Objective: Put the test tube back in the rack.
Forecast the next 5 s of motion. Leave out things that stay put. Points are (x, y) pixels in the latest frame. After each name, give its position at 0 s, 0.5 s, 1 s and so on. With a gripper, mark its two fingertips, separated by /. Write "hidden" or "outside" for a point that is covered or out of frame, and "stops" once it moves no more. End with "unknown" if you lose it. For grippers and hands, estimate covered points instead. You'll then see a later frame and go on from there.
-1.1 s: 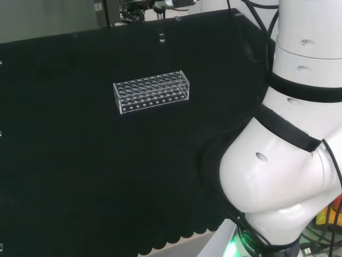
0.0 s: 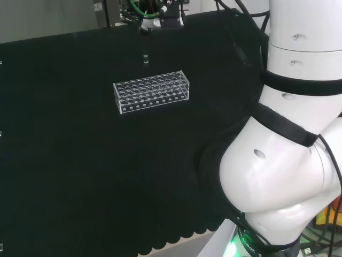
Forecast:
clear glass test tube: (145, 48) (142, 55) (142, 61) (144, 63) (144, 65) (144, 67) (145, 69) (145, 72) (145, 76) (146, 79) (146, 82)
robot gripper: (144, 35)/(144, 31) (142, 43)/(141, 39) (142, 49)/(141, 45) (143, 52)/(142, 48) (143, 54)/(143, 50) (143, 55)/(143, 51) (143, 58)/(143, 54) (144, 61)/(143, 57) (144, 64)/(143, 60) (144, 68)/(144, 65) (144, 72)/(144, 69)

